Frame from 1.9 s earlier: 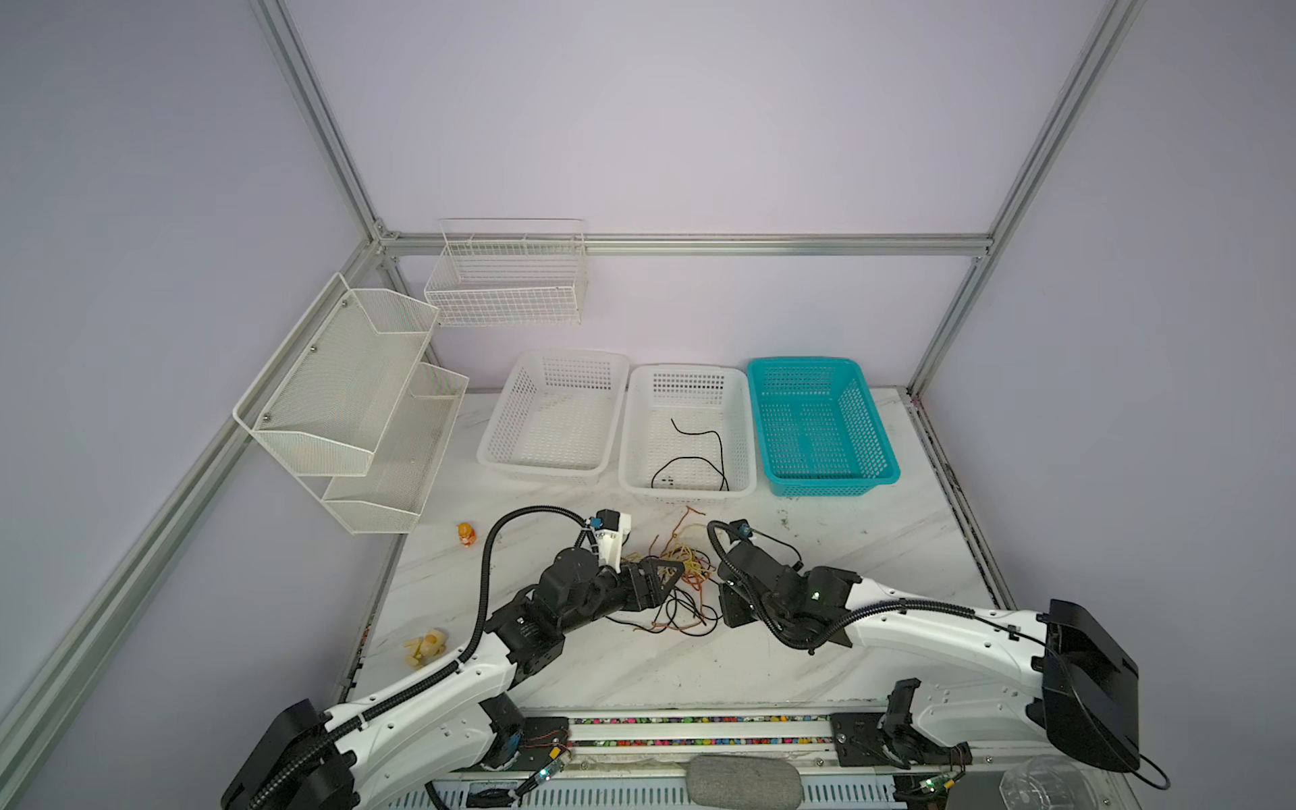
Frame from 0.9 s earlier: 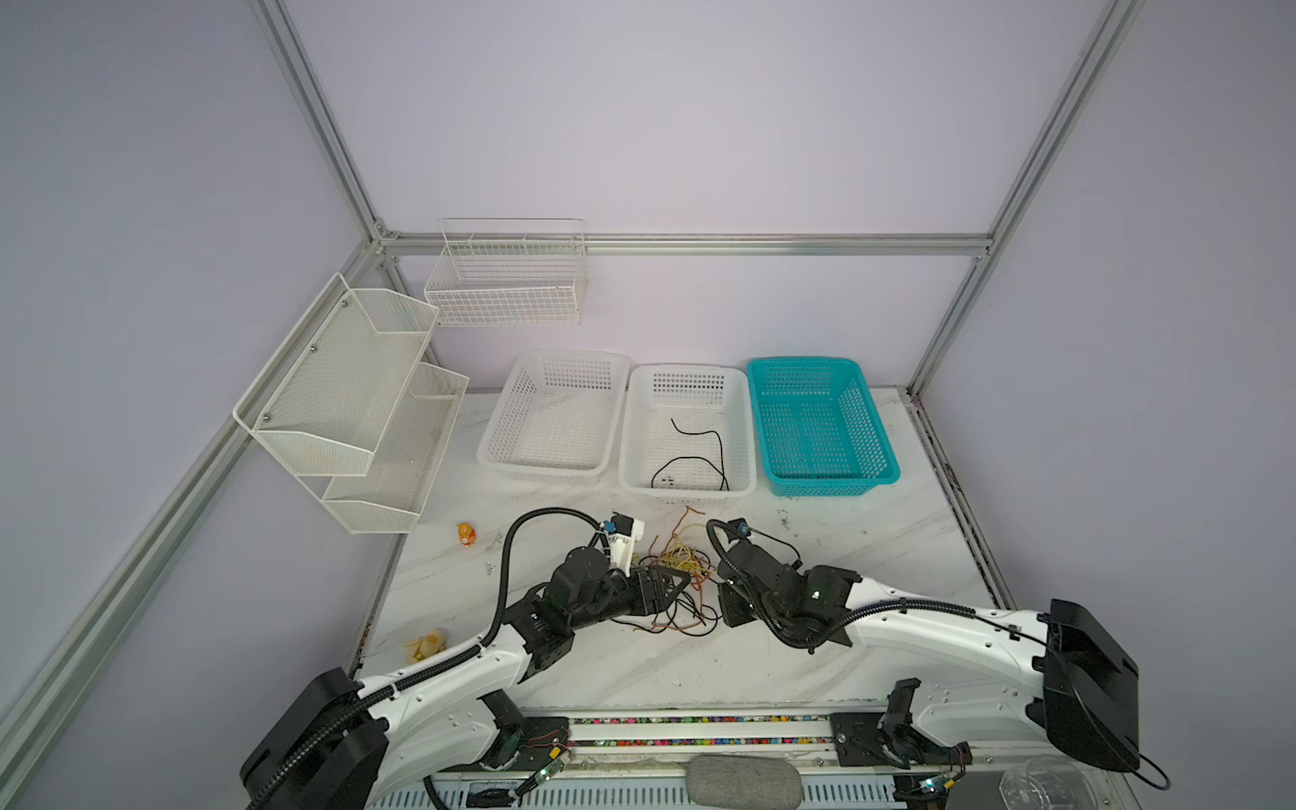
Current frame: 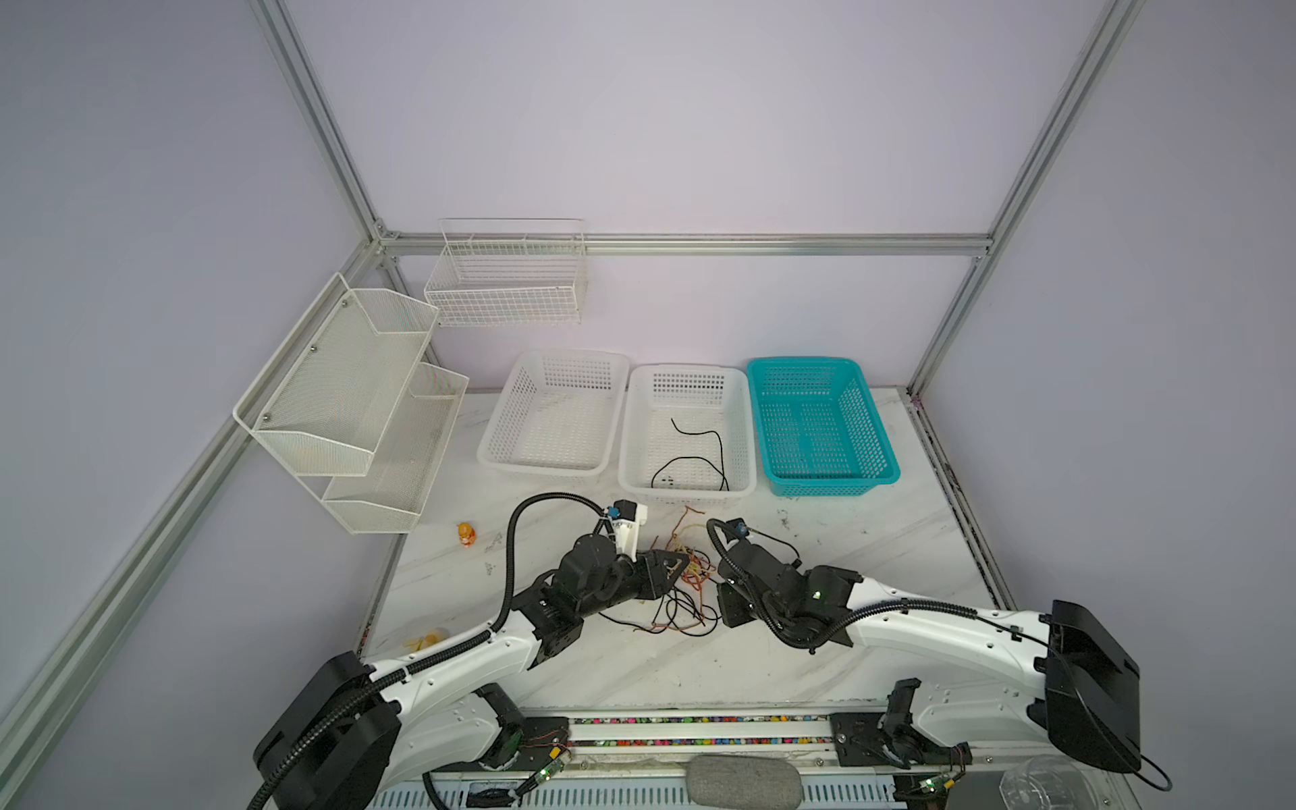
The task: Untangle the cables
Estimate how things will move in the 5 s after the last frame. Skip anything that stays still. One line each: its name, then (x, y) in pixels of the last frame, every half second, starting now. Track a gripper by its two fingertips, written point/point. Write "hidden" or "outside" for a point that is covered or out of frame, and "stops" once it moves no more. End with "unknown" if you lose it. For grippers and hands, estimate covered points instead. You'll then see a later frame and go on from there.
black cable: (684, 607) (684, 607) (683, 606) (682, 601) (682, 594) (688, 590) (693, 586) (695, 579) stops
red cable: (682, 569) (681, 570) (677, 574) (661, 585) stops
yellow cable: (684, 565) (683, 565) (678, 565) (663, 572) (657, 574) (661, 569) stops
robot's left gripper: (676, 560)/(688, 559) (679, 556)/(684, 556) (650, 553)/(651, 553) (592, 555)/(593, 555) (594, 554)/(595, 554) (612, 554)/(613, 554) (610, 565)/(622, 564) (622, 562)/(648, 559) (630, 557)/(656, 557) (639, 541)/(654, 543) (642, 540)/(647, 541)
robot's right gripper: (724, 589)/(725, 588) (724, 588)/(726, 588) (728, 579)/(730, 579) (739, 586)/(740, 586) (742, 566)/(744, 566) (705, 543)/(707, 543) (683, 551)/(684, 551) (679, 547)/(680, 547) (666, 557)/(667, 556) stops

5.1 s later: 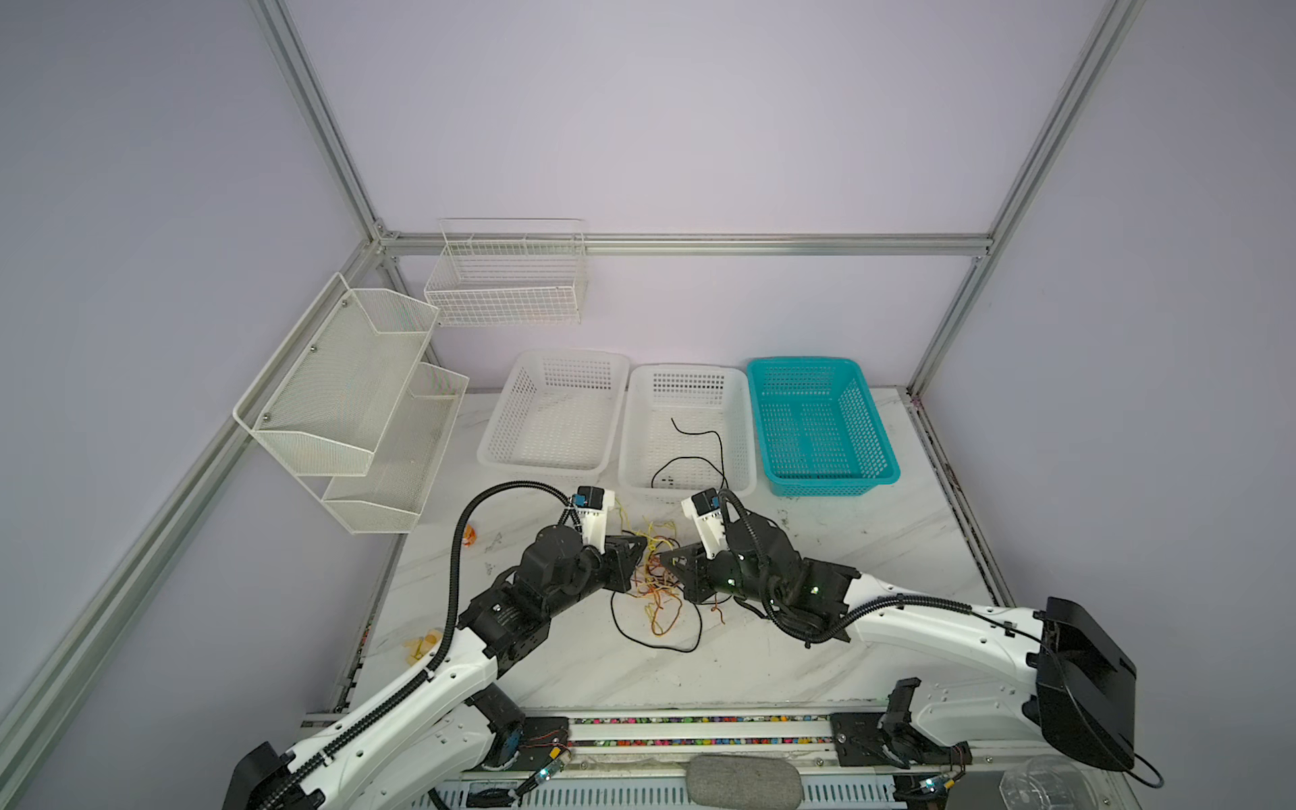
black cable: (662, 599) (683, 603) (690, 600) (710, 583) (665, 617) (642, 619) (616, 601) (630, 581) (628, 578) (628, 589) (632, 591)
black cable: (686, 577) (691, 580) (696, 583) (736, 560) (681, 611) (656, 620) (636, 611) (665, 624) (654, 622) (659, 634) (666, 636)
red cable: (666, 579) (668, 588) (671, 592) (711, 554) (682, 599) (667, 611) (645, 595) (664, 591) (656, 592) (661, 604) (670, 608)
yellow cable: (656, 563) (658, 568) (652, 579) (683, 548) (662, 571) (650, 567) (633, 555) (654, 557) (652, 554) (675, 571) (684, 575)
robot's left gripper: (643, 540)/(645, 540) (643, 548)/(644, 548) (629, 568)/(630, 568) (611, 576)/(612, 576) (610, 571)/(611, 571) (612, 554)/(614, 554) (596, 541)/(597, 541) (577, 519)/(578, 519) (608, 508)/(609, 508) (636, 515)/(637, 515) (636, 509)/(637, 509)
robot's right gripper: (661, 561)/(662, 560) (674, 547)/(675, 546) (704, 523)/(706, 523) (773, 501)/(774, 502) (722, 550)/(723, 550) (696, 576)/(697, 575) (705, 565)/(706, 564) (730, 577)/(732, 577) (725, 563)/(732, 562) (709, 542)/(723, 536) (718, 523)/(730, 514)

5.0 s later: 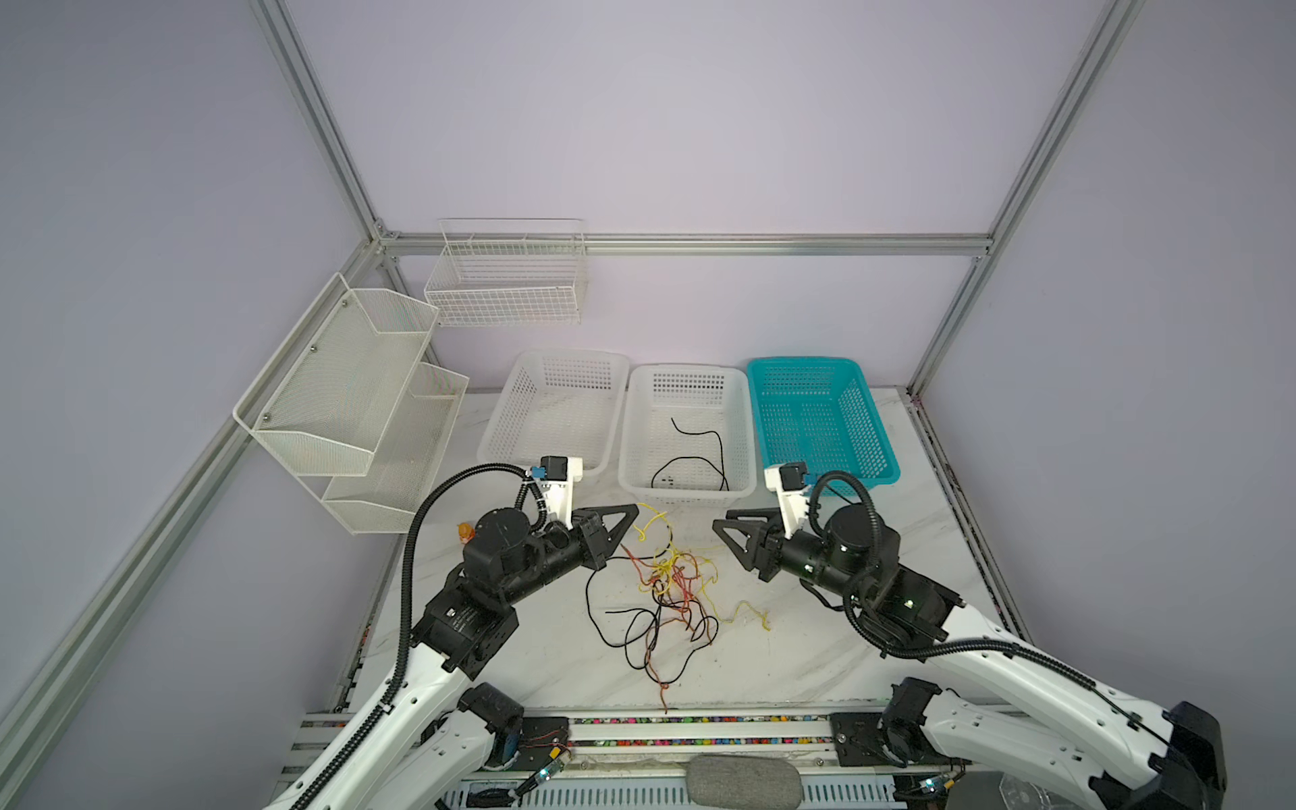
robot's left gripper: (636, 509)/(637, 510) (641, 504)/(641, 504) (643, 505)/(644, 505) (638, 507)/(639, 506) (638, 508)/(639, 507) (636, 511)/(637, 511) (635, 509)/(636, 508) (611, 528)/(641, 518) (605, 582)/(636, 565) (604, 590)/(634, 577) (609, 592)/(628, 585)
robot's right gripper: (713, 525)/(726, 516) (668, 582)/(679, 569) (622, 566)/(639, 554) (621, 557)/(639, 547) (617, 574)/(636, 562) (615, 581)/(634, 569) (636, 594)/(656, 580) (643, 601)/(663, 585) (664, 591)/(681, 581) (649, 607)/(665, 594) (659, 600)/(660, 599)

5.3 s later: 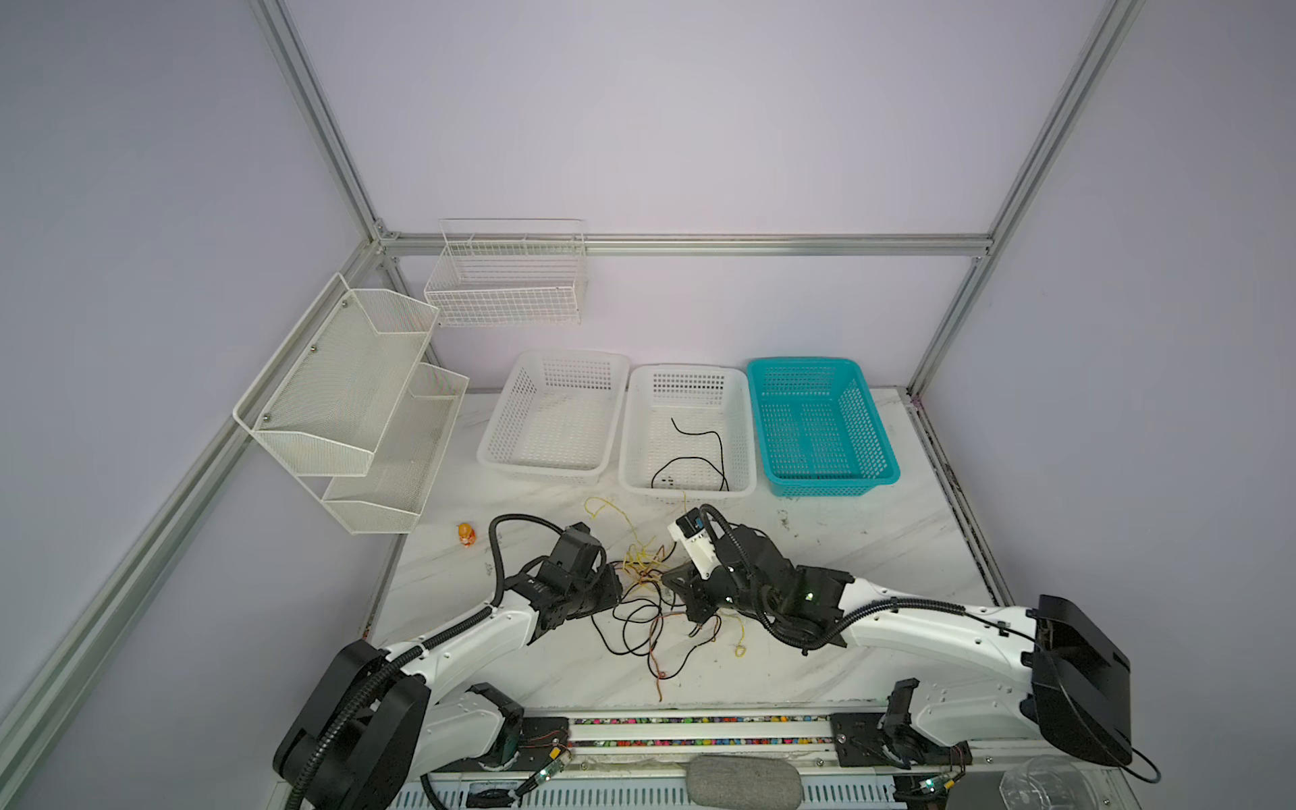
black cable: (636, 603) (657, 562) (697, 482) (713, 386) (709, 375) (694, 435) (673, 463) stops
yellow cable: (666, 571) (690, 580) (699, 579) stops
robot's left gripper: (613, 591)/(622, 588) (617, 587)/(622, 585) (613, 584)/(623, 580) (608, 582)/(629, 575) (604, 544)/(636, 538) (601, 547)/(633, 542) (599, 547)/(632, 541) (567, 544)/(604, 534) (556, 550)/(594, 539) stops
robot's right gripper: (663, 579)/(664, 578) (690, 492)/(691, 491) (757, 366)/(759, 365) (739, 216)/(741, 215) (729, 225)/(730, 225) (711, 333)/(712, 333) (661, 432)/(682, 428) (612, 486)/(634, 470) (617, 484)/(638, 463) (604, 488)/(623, 464) (604, 483)/(616, 468)

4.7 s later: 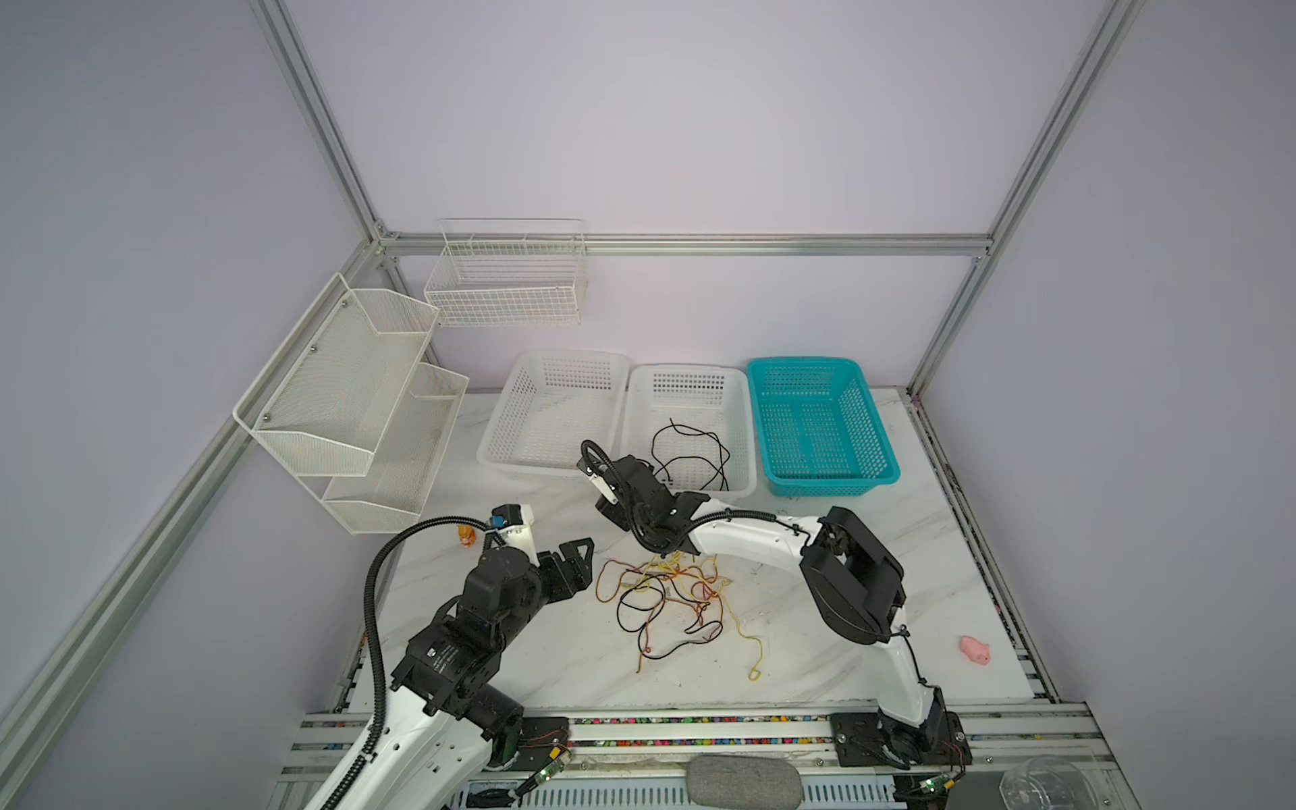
robot's left gripper: (553, 554)/(593, 543) (555, 558)/(594, 546) (558, 558)/(597, 546) (561, 555)/(600, 544) (562, 557)/(601, 546) (562, 557)/(601, 546) (563, 557)/(601, 545) (567, 557)/(605, 545) (582, 575)/(620, 559) (597, 596)/(634, 579) (611, 597)/(647, 583)
robot's right gripper: (604, 494)/(622, 470) (604, 470)/(609, 464) (641, 439)/(654, 430) (643, 468)/(655, 458) (640, 477)/(650, 469) (629, 475)/(640, 466) (652, 470)/(653, 469) (671, 438)/(683, 433) (695, 406)/(725, 404) (684, 543)/(707, 530) (706, 591)/(729, 579)

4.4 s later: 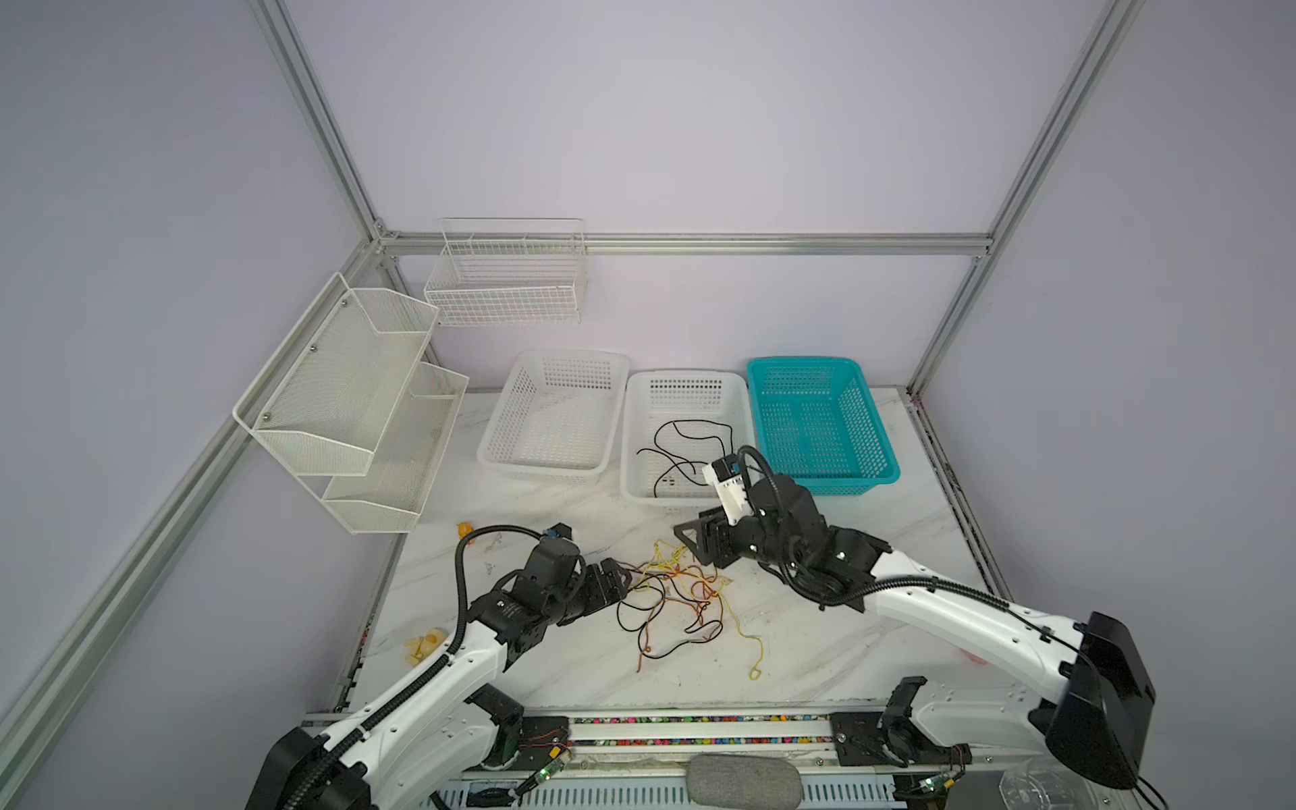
robot's left gripper: (593, 595)/(630, 578) (608, 602)/(645, 588) (629, 571)/(658, 564) (635, 565)/(658, 564) (636, 575)/(651, 575) (645, 567)/(647, 567) stops
robot's right gripper: (677, 529)/(701, 516) (707, 588)/(729, 576) (707, 591)/(729, 580) (706, 592)/(728, 581) (705, 596)/(726, 585) (698, 601)/(718, 589) (677, 582)/(695, 577) (679, 582)/(692, 584) (676, 585)/(684, 587) (675, 575)/(684, 576) (672, 575)/(682, 577)

